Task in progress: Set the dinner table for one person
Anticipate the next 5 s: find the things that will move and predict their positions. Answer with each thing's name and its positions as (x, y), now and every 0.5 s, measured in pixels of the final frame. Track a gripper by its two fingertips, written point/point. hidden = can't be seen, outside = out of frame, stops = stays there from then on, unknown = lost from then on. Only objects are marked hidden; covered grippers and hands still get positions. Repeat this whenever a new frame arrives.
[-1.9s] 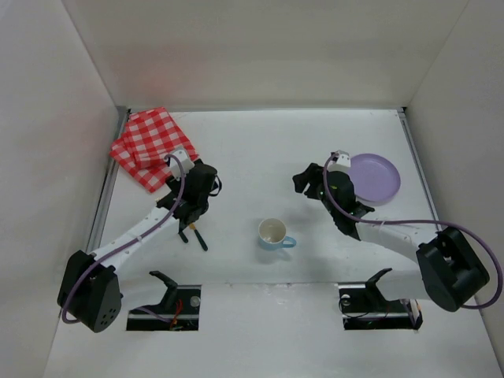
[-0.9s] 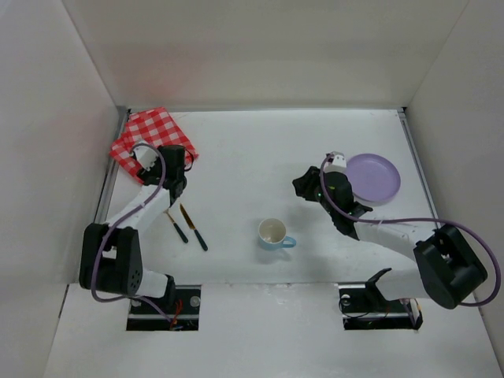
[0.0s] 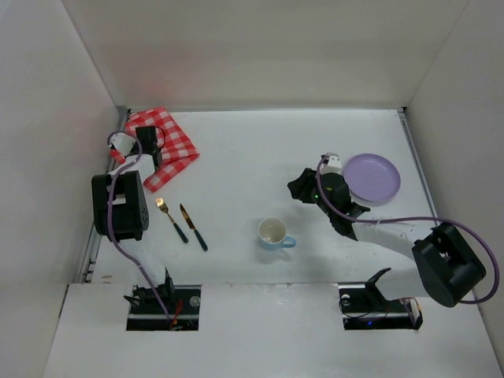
red checkered cloth: (154, 148) (210, 154) (234, 157) (247, 159) (247, 159) (247, 159) (247, 159) (247, 159) (251, 149) (264, 141) (277, 143)
robot's left gripper: (149, 161)/(151, 157) (232, 133)/(234, 131) (259, 144)/(271, 144) (219, 171)/(230, 166) (217, 194)/(226, 184) (222, 195)/(229, 186) (225, 194)/(231, 185) (229, 191)/(235, 183) (232, 185)/(234, 183) (202, 166)/(204, 163) (229, 178)/(237, 169)
robot's right gripper: (289, 184)/(298, 185) (294, 179)/(304, 181) (300, 178)/(313, 181) (281, 180)/(297, 180) (255, 173)/(275, 168) (245, 173)/(265, 162) (246, 173)/(261, 162) (254, 167)/(255, 166) (282, 134)/(282, 134) (317, 149)/(317, 149) (339, 128)/(339, 128)

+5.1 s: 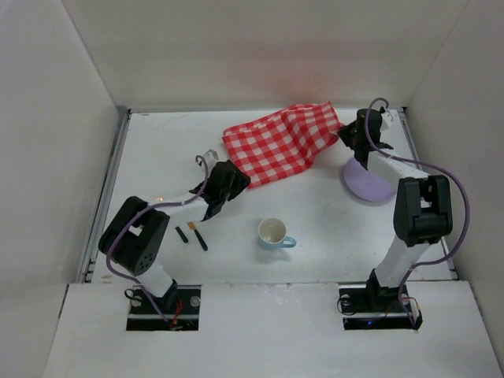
red checkered cloth: (280, 143) (280, 146) (271, 158) (269, 159) (268, 160) stops
purple plate: (372, 177) (372, 177) (372, 177) (372, 177) (372, 177) (372, 177) (372, 177) (372, 177) (356, 173) (294, 141) (263, 158)
robot's left gripper: (238, 186)/(248, 178) (234, 183)/(236, 182) (209, 186)/(211, 183) (208, 189)/(214, 183) (209, 183)/(215, 177) (203, 192)/(209, 185) (222, 189)/(231, 185) (225, 191)/(236, 188) (222, 190)/(235, 187) (207, 190)/(214, 187) (204, 192)/(211, 188)
robot's right gripper: (340, 130)/(340, 130) (339, 156)/(339, 156) (330, 178)/(332, 180) (335, 166)/(348, 175) (312, 181)/(313, 182) (314, 182)/(317, 185) (370, 171)/(378, 182) (383, 199)/(386, 205) (382, 196)/(382, 196) (319, 152)/(319, 152) (289, 164)/(289, 164)

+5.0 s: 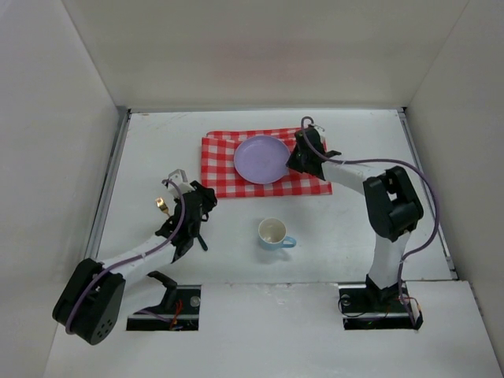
light blue mug: (274, 234) (274, 234) (274, 234) (274, 234) (274, 234) (274, 227) (304, 173) (305, 135) (303, 132) stops
robot's right gripper: (288, 164)/(288, 164) (278, 161)/(288, 165) (288, 192)/(290, 191) (289, 238)/(301, 232) (283, 250)/(294, 241) (276, 245)/(278, 243) (310, 175)/(313, 174) (306, 140)/(309, 140) (303, 138)/(306, 139) (299, 133)/(314, 134) (306, 156)/(307, 156)

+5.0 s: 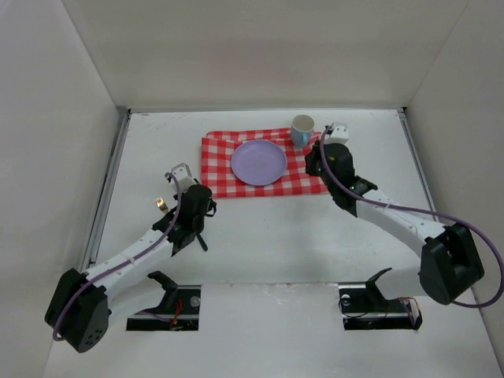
gold knife with dark handle: (194, 228) (194, 228) (194, 228) hidden hidden hidden (294, 163) stops
robot's left gripper: (202, 194)/(206, 192) (192, 229)/(200, 225) (197, 238)/(205, 235) (199, 238)/(203, 236) (221, 210)/(226, 208) (286, 176)/(291, 175) (296, 175)/(300, 175) (294, 173)/(298, 172) (289, 175)/(297, 173) (231, 161)/(243, 156) (170, 227)/(178, 221)
robot's right gripper: (306, 156)/(307, 156) (299, 181)/(303, 182) (296, 179)/(301, 179) (299, 180)/(305, 180) (312, 174)/(322, 176) (330, 169)/(342, 175) (333, 168)/(344, 173) (330, 170)/(342, 176) (330, 169)/(343, 176) (333, 172)/(337, 175) (325, 177)/(330, 180)

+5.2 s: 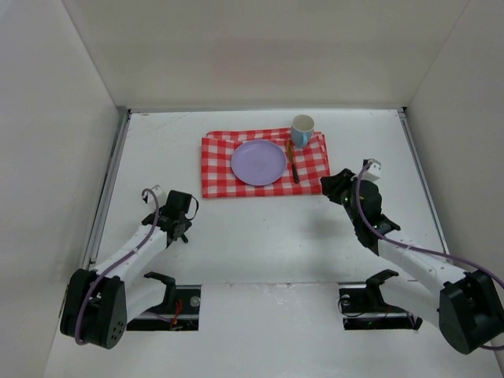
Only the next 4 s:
gold fork with dark handle: (172, 220) (175, 216) (198, 192) (223, 168) stops
robot's left gripper: (173, 230)/(180, 224) (179, 225)/(182, 222) (215, 188)/(219, 186) (222, 176)/(227, 175) (222, 176)/(226, 175) (217, 174)/(229, 173) (172, 198)/(185, 188) (165, 224)/(176, 212) (167, 223)/(177, 212)
robot's right gripper: (322, 178)/(328, 180) (326, 172)/(332, 175) (328, 171)/(335, 174) (327, 171)/(334, 175) (325, 174)/(332, 177) (321, 174)/(334, 179) (333, 173)/(334, 173) (336, 173)/(346, 181) (336, 172)/(346, 181)

